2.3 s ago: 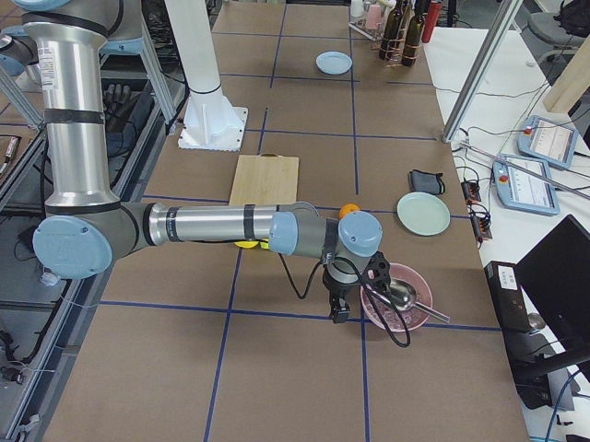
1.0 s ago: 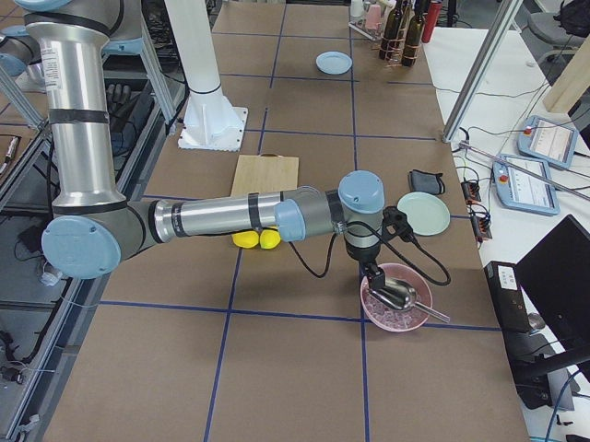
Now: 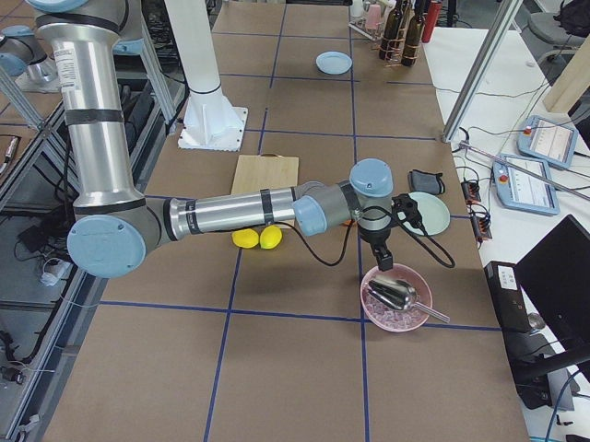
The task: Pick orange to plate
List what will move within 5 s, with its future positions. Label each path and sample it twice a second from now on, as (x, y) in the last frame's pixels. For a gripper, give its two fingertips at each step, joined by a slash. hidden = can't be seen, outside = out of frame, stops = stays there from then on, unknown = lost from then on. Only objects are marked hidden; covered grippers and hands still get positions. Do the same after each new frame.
robot's left gripper: (353, 8)/(349, 14) (336, 26)/(335, 31) (329, 41)/(330, 46) (332, 44)/(332, 49) (334, 48)/(334, 53) (334, 50)/(334, 55) (333, 52)/(333, 56) (332, 53)/(332, 57) stops
robot's right gripper: (371, 234)/(382, 261) (367, 227)/(377, 254) (363, 222)/(370, 250) (362, 217)/(369, 245) (362, 216)/(369, 244) (361, 215)/(369, 243) (361, 214)/(368, 242) (360, 214)/(368, 241) stops

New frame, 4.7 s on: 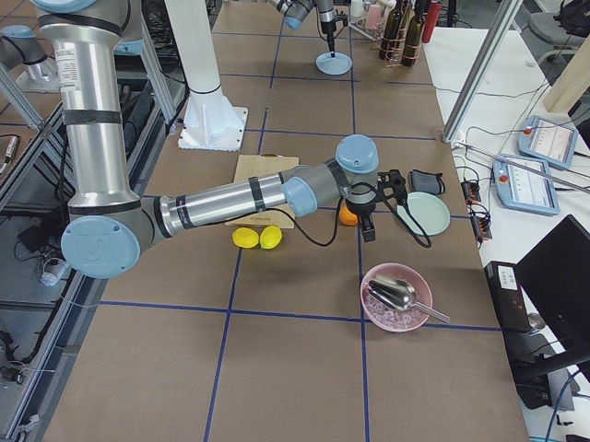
light blue plate: (334, 63) (339, 59) (344, 56) (350, 61) (358, 83) (353, 100) (347, 117) (344, 126) (345, 129) stops
robot's left gripper: (332, 54)/(332, 58) (331, 56)/(331, 56) (331, 50)/(331, 50) (349, 44)/(349, 44) (353, 69)/(353, 69) (342, 103)/(342, 103) (337, 114)/(337, 114) (339, 113)/(339, 113) (344, 99)/(349, 104) (353, 76)/(358, 83) (356, 70)/(360, 77)
robot's right gripper: (360, 209)/(368, 237) (360, 210)/(367, 237) (360, 209)/(367, 237) (361, 208)/(367, 236) (360, 196)/(362, 222) (359, 188)/(359, 214) (358, 187)/(359, 213) (359, 187)/(359, 212) (357, 190)/(358, 215) (354, 199)/(357, 220) (353, 199)/(357, 219)

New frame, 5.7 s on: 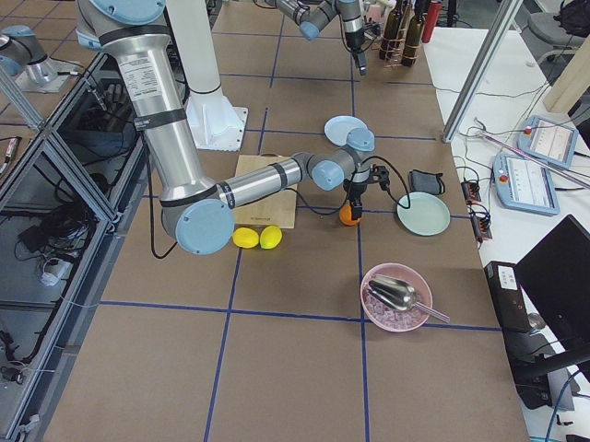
orange: (349, 215) (349, 215) (351, 208) (354, 201) (357, 193) (352, 168) (348, 142) (346, 130) stops
robot's left gripper: (357, 69)/(361, 76) (357, 68)/(361, 75) (357, 68)/(360, 75) (356, 67)/(360, 74) (359, 59)/(361, 67) (357, 45)/(355, 55) (357, 34)/(355, 42) (361, 25)/(360, 33) (363, 19)/(363, 27) (364, 12)/(362, 21) outside/(355, 1)
robot's right gripper: (349, 202)/(353, 221) (348, 203)/(352, 222) (349, 204)/(353, 222) (353, 204)/(356, 219) (358, 186)/(362, 201) (354, 149)/(355, 164) (349, 126)/(349, 139) (346, 120)/(346, 132) (350, 116)/(351, 130) (359, 121)/(362, 135) (367, 154)/(376, 170)

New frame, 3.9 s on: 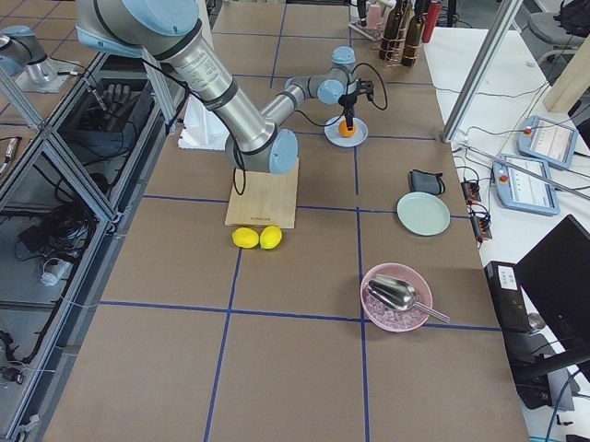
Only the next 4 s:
robot's left gripper: (363, 19)/(362, 27) (364, 13)/(362, 22) outside/(356, 3) outside outside outside outside outside outside
robot's right gripper: (348, 117)/(349, 130) (358, 120)/(361, 134) (366, 149)/(374, 165) (371, 186)/(382, 207) (366, 250)/(378, 279) (350, 301)/(358, 337) (357, 306)/(361, 343) stops

